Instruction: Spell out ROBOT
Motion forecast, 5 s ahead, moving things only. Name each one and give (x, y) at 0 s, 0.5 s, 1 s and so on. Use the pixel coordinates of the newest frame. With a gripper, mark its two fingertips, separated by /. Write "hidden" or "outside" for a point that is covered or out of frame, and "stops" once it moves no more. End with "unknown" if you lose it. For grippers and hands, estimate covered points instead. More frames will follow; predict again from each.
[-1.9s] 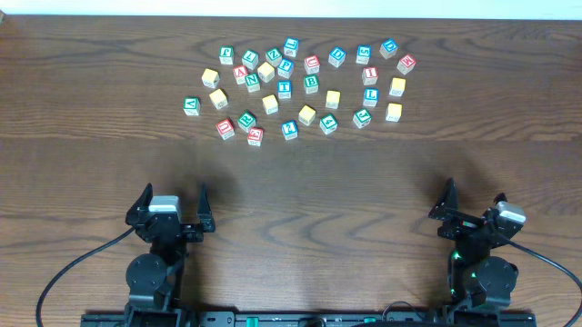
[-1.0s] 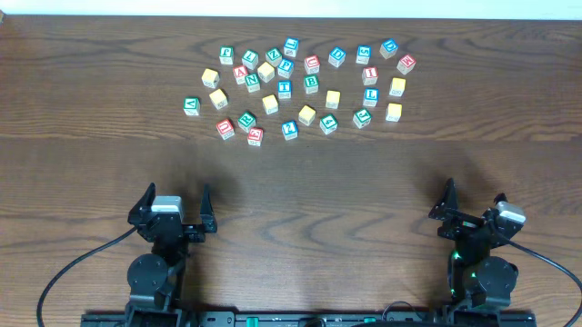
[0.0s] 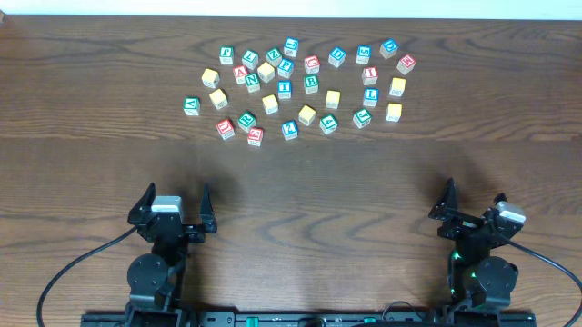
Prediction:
robot's left gripper: (155, 185)/(205, 186) (155, 185)/(205, 186) (155, 185)/(205, 186) (155, 185)/(204, 185) (154, 176)/(204, 177) (167, 97)/(217, 102) (210, 58)/(255, 64) (221, 73)/(257, 75) (230, 104)/(257, 94) (238, 120)/(260, 109) (241, 120)/(257, 112)

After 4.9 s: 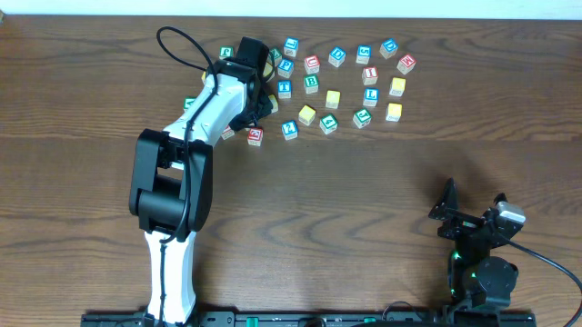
green R block: (246, 122) hidden hidden hidden hidden (244, 185) (244, 185) hidden (245, 183) stops
robot's left gripper: (241, 119)/(257, 112) (244, 120)/(253, 116) (232, 95)/(244, 94) (232, 163)/(243, 164) (242, 180)/(252, 181) (237, 178)/(256, 180) (239, 175)/(256, 179) (237, 182)/(254, 187) (240, 181)/(253, 181) (237, 148)/(259, 150) (271, 79)/(294, 78)

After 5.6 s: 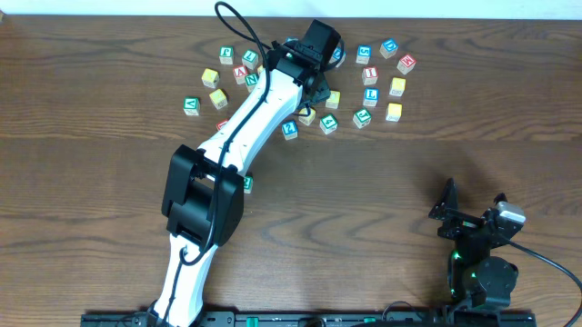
yellow O block: (307, 115) (307, 115) (307, 115) (307, 115) (293, 143) (278, 170) (268, 185) (265, 189) stops
robot's left gripper: (292, 97)/(313, 90) (294, 107)/(314, 98) (295, 110)/(313, 102) (299, 111)/(307, 107) (287, 92)/(298, 91) (274, 159)/(284, 160) (262, 181)/(272, 182) (257, 182)/(273, 184) (270, 144)/(292, 146) (281, 73)/(305, 72) (252, 77)/(275, 75)

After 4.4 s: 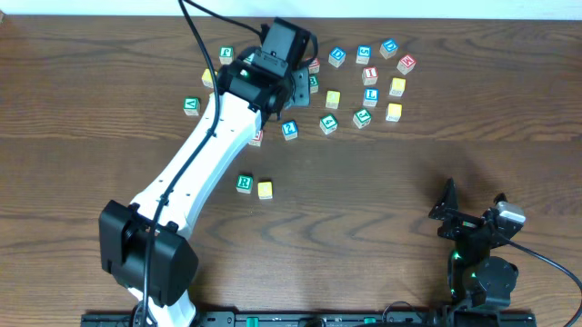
robot's left gripper: (277, 84)/(301, 84) (265, 74)/(288, 73) (236, 82)/(259, 78) (236, 81)/(259, 78) (240, 76)/(262, 72) (246, 67)/(269, 63) (246, 68)/(272, 63) (266, 68)/(292, 65) (293, 57)/(318, 56) (298, 69)/(322, 67) (297, 79)/(317, 76)

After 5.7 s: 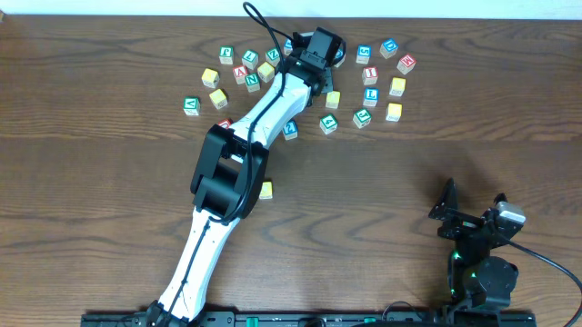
robot's left gripper: (300, 78)/(317, 76) (304, 81)/(313, 80) (281, 69)/(294, 69) (277, 142)/(288, 143) (275, 177)/(285, 176) (278, 182)/(294, 180) (283, 182)/(294, 180) (285, 172)/(304, 171) (272, 157)/(297, 157) (251, 178)/(275, 176) (256, 186)/(275, 185)

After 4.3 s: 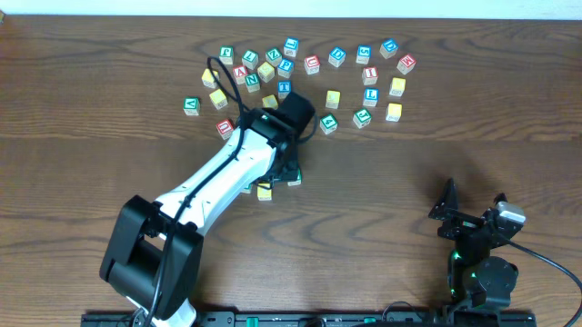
green R block: (245, 183) hidden hidden (245, 183) (245, 183) (245, 183) (245, 183) (246, 181) (247, 179) (251, 176) (257, 176)
yellow O block: (265, 191) (265, 191) (266, 191) hidden hidden (275, 175) (275, 175) (275, 175) (275, 175) (275, 175) (280, 175)
robot's left gripper: (258, 173)/(283, 173) (252, 188)/(275, 186) (260, 189)/(275, 188) (270, 173)/(281, 173) (268, 173)/(283, 174) (259, 155)/(279, 154) (217, 166)/(239, 164) (231, 172)/(253, 173) (238, 181)/(253, 182) (244, 172)/(257, 171) (249, 172)/(270, 172)

